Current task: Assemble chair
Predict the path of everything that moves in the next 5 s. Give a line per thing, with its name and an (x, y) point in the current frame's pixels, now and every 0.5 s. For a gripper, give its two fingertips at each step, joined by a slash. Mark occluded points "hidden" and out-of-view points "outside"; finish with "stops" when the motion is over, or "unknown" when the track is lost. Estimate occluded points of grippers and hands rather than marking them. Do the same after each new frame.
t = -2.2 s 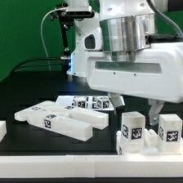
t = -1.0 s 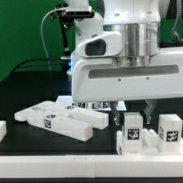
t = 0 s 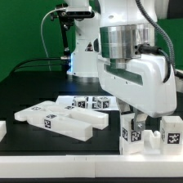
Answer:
white chair leg: (133, 136) (133, 136) (131, 136) (128, 136) (131, 136) (132, 136) (133, 136) (133, 136) (133, 136) stops
gripper: (128, 123)/(136, 128) (119, 121)/(152, 127) (110, 126)/(148, 124) (118, 125)/(138, 125) (125, 123)/(138, 127) (132, 123)/(138, 129) (118, 123)/(150, 130) (113, 127)/(151, 128) (123, 129)/(142, 130) (125, 127)/(136, 131) (126, 126)/(130, 132)

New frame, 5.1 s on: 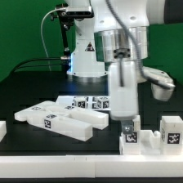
gripper: (128, 126)/(128, 132) (129, 124)/(139, 134) (122, 125)/(150, 133) (121, 127)/(146, 131) (126, 127)/(136, 131) (130, 125)/(130, 131) (135, 121)/(134, 130) (139, 111)/(141, 122) (141, 103)/(154, 112) (131, 104)/(159, 108) (119, 105)/(154, 104)

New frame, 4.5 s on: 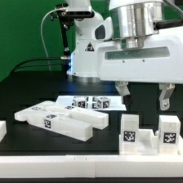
white chair leg: (129, 136) (129, 136) (129, 136) (129, 136) (129, 136) (129, 136) (130, 136) (130, 136) (123, 120) (119, 100) (117, 104)
white chair leg: (169, 136) (169, 136) (169, 136) (169, 136) (169, 136) (169, 136) (170, 137) (170, 137) (163, 122) (160, 100) (157, 104)
white chair seat with pegs: (147, 148) (147, 148) (147, 148) (147, 148) (147, 148) (147, 148) (148, 148) (148, 148) (141, 134) (139, 107) (137, 101)
gripper: (131, 104)/(159, 108) (119, 105)/(154, 104) (115, 107)/(151, 105) (99, 116)/(133, 118) (108, 140)/(142, 141) (108, 144)/(142, 145) (116, 148)/(137, 149) (119, 149)/(121, 149) (114, 138)/(116, 138) (113, 103)/(114, 103) (111, 100)/(113, 99)

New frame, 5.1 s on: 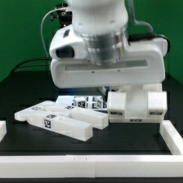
white chair leg: (117, 106) (119, 120) (118, 125) (123, 128) (122, 134) (126, 140) (119, 139) stops
white chair leg: (157, 106) (157, 118) (154, 123) (160, 127) (158, 133) (160, 139) (152, 144) stops
white chair seat with pegs: (136, 100) (136, 107) (134, 108) (139, 112) (137, 116) (140, 121) (139, 119) stops
gripper: (111, 100)/(112, 99) (111, 107)/(112, 107) (108, 109)/(109, 109) (113, 107)/(115, 107) (111, 114)/(113, 114) (115, 120)/(117, 120) (105, 122)/(125, 121) (90, 129)/(124, 129) (69, 106)/(104, 104) (67, 98)/(102, 95) (42, 108)/(71, 96)

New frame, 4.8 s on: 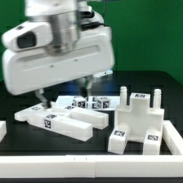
gripper: (53, 106)/(85, 98) (42, 109)/(69, 97) (49, 120)/(70, 108) (49, 122)/(70, 111) (49, 131)/(69, 120) (49, 130)/(70, 119) (36, 122)/(57, 112) (24, 121)/(46, 111) (24, 118)/(48, 108) (24, 119)/(48, 110) (46, 114)/(66, 105)

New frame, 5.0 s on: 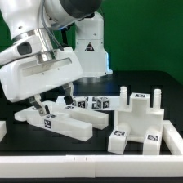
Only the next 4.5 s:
white chair backrest: (61, 118) (61, 118) (61, 118) (61, 118) (60, 116) (59, 104) (57, 92) (57, 78) (68, 64) (71, 62)
gripper: (46, 114)/(66, 105) (52, 121)/(70, 110) (44, 130)/(62, 118) (51, 134)/(68, 120) (56, 130)/(64, 124) (50, 128)/(59, 122) (31, 103)/(43, 99) (38, 91)/(50, 87) (49, 79)/(61, 75) (49, 78)/(61, 75)

